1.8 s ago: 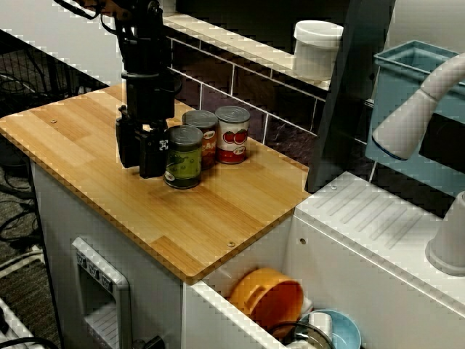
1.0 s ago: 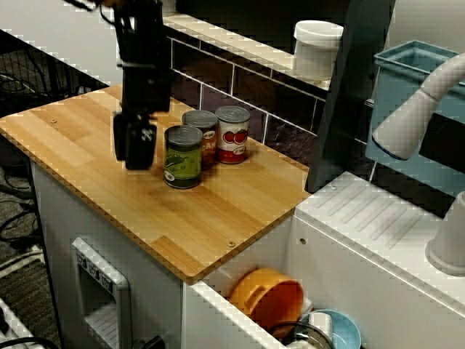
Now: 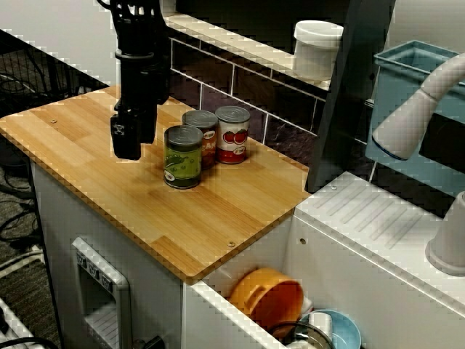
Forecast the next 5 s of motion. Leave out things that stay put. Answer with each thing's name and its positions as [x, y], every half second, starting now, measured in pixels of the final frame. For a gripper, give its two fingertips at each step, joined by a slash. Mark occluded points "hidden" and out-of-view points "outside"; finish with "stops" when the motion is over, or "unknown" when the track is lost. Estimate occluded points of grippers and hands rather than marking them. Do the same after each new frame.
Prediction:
green peas can: [183, 157] [183, 157] [184, 158] [186, 159] [189, 160] [214, 168] [229, 172] stops
orange beans can: [199, 140] [199, 140] [199, 140] [199, 140] [199, 140] [205, 143] [210, 145] stops
black robot gripper: [145, 142]/[128, 158] [154, 139]/[140, 150] [161, 138]/[148, 145] [162, 143]/[149, 145] [164, 147]/[150, 145] [184, 162]/[174, 157] [195, 174]/[189, 167] [177, 165]/[177, 161] [147, 145]/[154, 148] [127, 140]/[152, 145] [128, 134]/[158, 135]

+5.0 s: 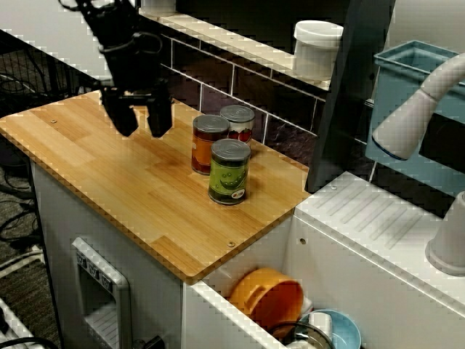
green peas can: [230, 172] [230, 172] [230, 172] [230, 172] [230, 172] [240, 181] [251, 190] stops
orange beans can: [210, 145] [210, 145] [210, 145] [210, 145] [210, 145] [227, 160] [237, 169] stops
black robot gripper: [128, 134]/[158, 135] [150, 129]/[179, 132] [157, 129]/[183, 133] [164, 128]/[186, 134] [171, 128]/[190, 135] [181, 144]/[201, 148] [183, 166]/[205, 166] [177, 164]/[197, 164] [177, 132]/[186, 135] [180, 139]/[178, 141] [187, 151]/[182, 154]

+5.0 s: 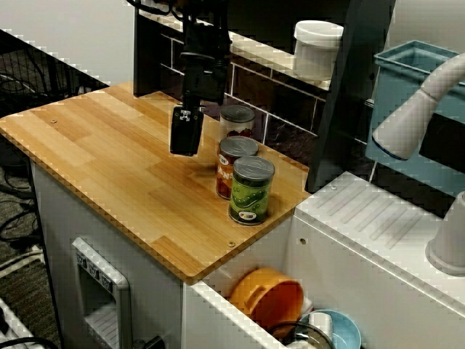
green peas can: [251, 190] [270, 253] [289, 315] [296, 339] stops
orange beans can: [237, 169] [260, 182] [284, 195] [305, 250] [317, 300] stops
small white cup: [320, 326] [323, 326] [326, 325] [333, 333] [339, 342] stops
black robot gripper: [187, 151]/[182, 154] [218, 179]/[213, 183] [249, 206]/[244, 212] [259, 221]/[254, 228] [244, 221]/[245, 227] [210, 197]/[219, 205] [175, 172]/[202, 179] [170, 169]/[199, 173] [165, 167]/[197, 167] [154, 180]/[190, 178] [157, 190]/[192, 189]

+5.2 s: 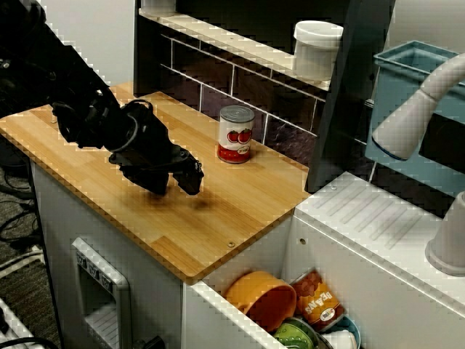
black robot gripper: [161, 193]/[194, 193] [168, 192]/[200, 194] [174, 191]/[206, 197] [189, 171]/[217, 184] [194, 158]/[219, 173] [188, 152]/[212, 166] [187, 151]/[211, 165] [185, 149]/[209, 164] [182, 147]/[205, 163] [173, 141]/[197, 160] [155, 137]/[180, 155]

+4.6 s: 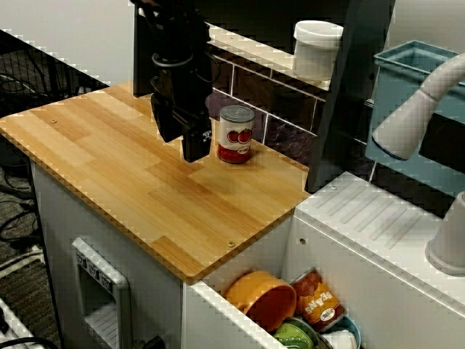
black robot gripper: [171, 140]/[194, 160] [150, 137]/[176, 153] [130, 134]/[158, 147] [128, 136]/[157, 148] [150, 156]/[179, 169] [174, 147]/[203, 160] [185, 137]/[214, 148] [198, 139]/[228, 151] [209, 139]/[240, 151] [214, 137]/[244, 149] [215, 138]/[246, 149]

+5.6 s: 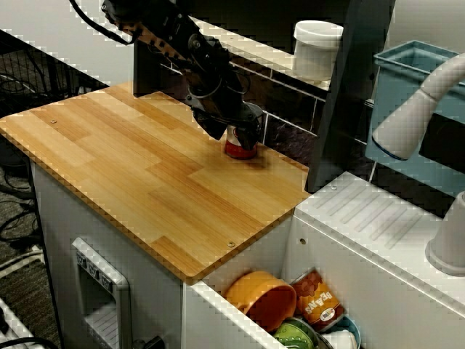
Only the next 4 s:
black robot gripper: [219, 138]/[249, 149] [220, 136]/[251, 146] [221, 134]/[252, 144] [222, 132]/[252, 141] [222, 130]/[253, 140] [222, 130]/[251, 139] [222, 131]/[249, 139] [219, 131]/[244, 139] [205, 131]/[228, 137]

